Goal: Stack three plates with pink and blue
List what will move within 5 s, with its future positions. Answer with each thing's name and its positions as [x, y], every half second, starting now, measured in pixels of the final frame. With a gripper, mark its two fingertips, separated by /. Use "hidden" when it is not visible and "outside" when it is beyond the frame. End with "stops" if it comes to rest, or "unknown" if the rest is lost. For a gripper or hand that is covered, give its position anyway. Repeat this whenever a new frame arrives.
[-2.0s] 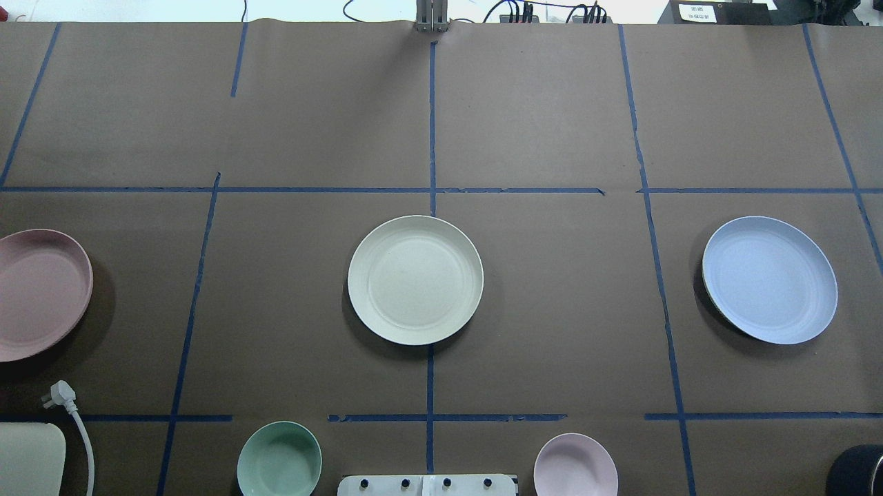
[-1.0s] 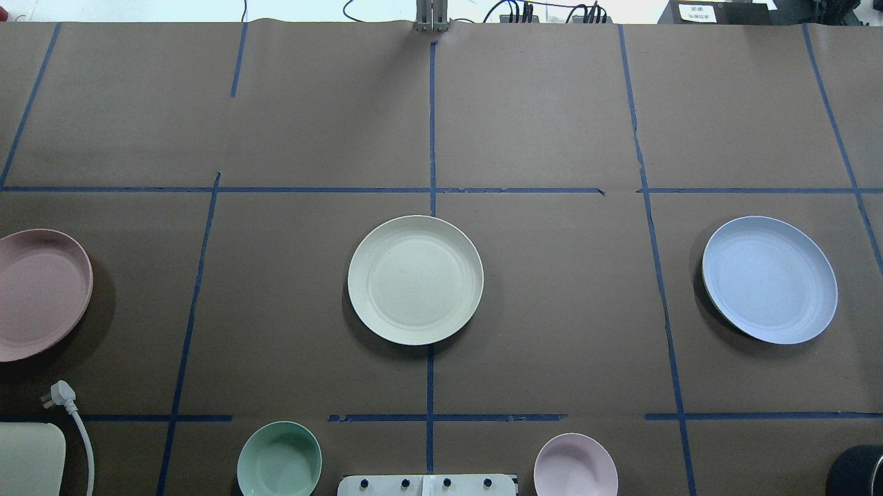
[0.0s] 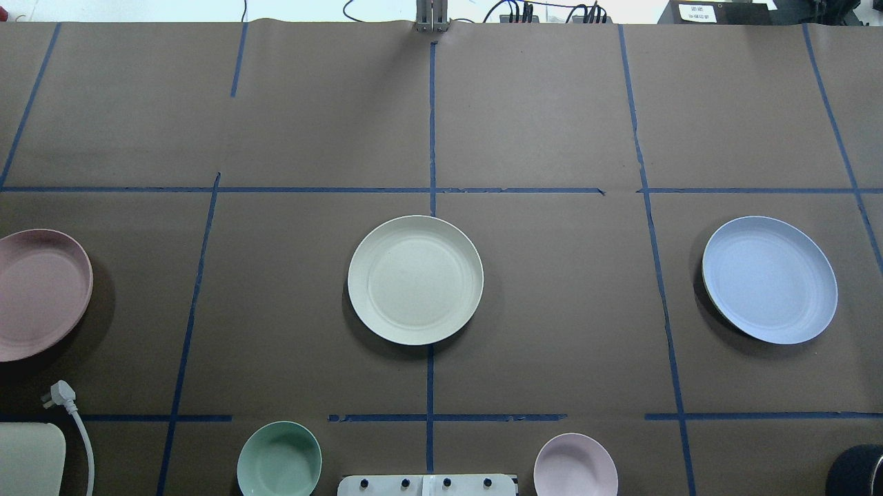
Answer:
pink plate: [23, 295] [23, 295] [24, 295] [37, 297] [49, 263] [140, 248] [255, 240] [370, 232] [403, 246] [414, 270] [415, 278]
robot's left gripper: outside outside outside outside outside outside [171, 210]/[174, 209] [300, 263]/[302, 262] [342, 280]/[344, 278] [336, 290]/[359, 274] [294, 295]/[341, 263]

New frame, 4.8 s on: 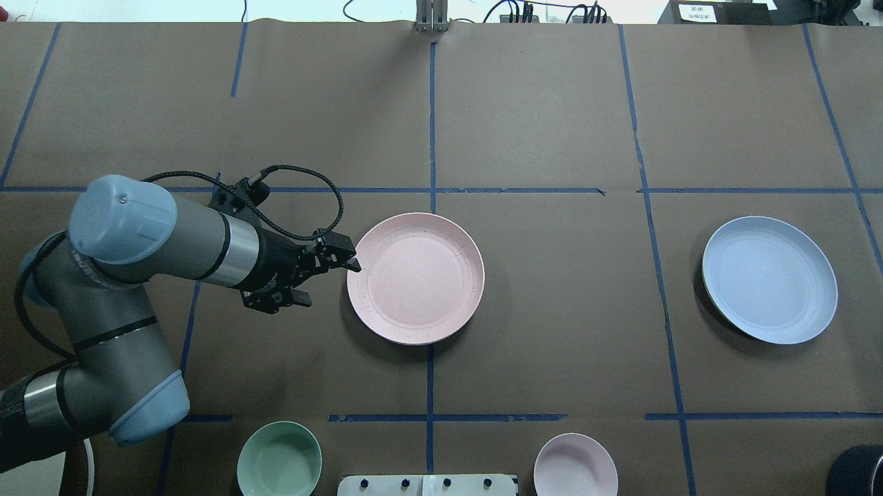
blue plate: [770, 280] [770, 280] [770, 280] [770, 280] [770, 280] [771, 281] [764, 275] [732, 239] [683, 180] [586, 175] [517, 201]
robot's left gripper: [314, 297]/[356, 268] [264, 295]/[318, 267] [228, 300]/[290, 276] [216, 298]/[278, 274] [213, 294]/[275, 269] [212, 292]/[274, 267] [202, 291]/[264, 267] [140, 270]/[205, 262] [70, 216]/[135, 222] outside/[58, 186] outside
robot's right gripper: outside outside [839, 254]/outside [816, 268]/[856, 270] [812, 280]/[846, 281] [816, 281]/[827, 281] [812, 276]/[815, 276] [798, 240]/[800, 240] [746, 188]/[748, 189] [651, 174]/[653, 175] [533, 224]/[535, 225]

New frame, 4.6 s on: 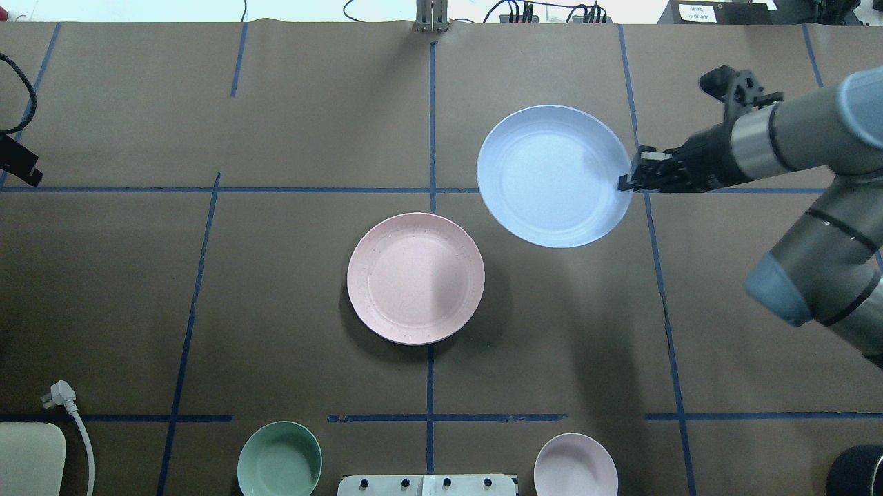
blue plate: [556, 176] [502, 211] [447, 246] [411, 267] [415, 278] stops
robot's left gripper: outside/[34, 179] outside outside outside outside outside outside outside outside outside outside
robot's right gripper: [617, 187]/[619, 187] [511, 239]/[513, 240] [491, 264]/[493, 265] [477, 271]/[480, 271] [469, 265]/[486, 268] [498, 228]/[548, 235] [600, 187]/[652, 181] [736, 175]/[785, 164] [843, 178]/outside outside outside

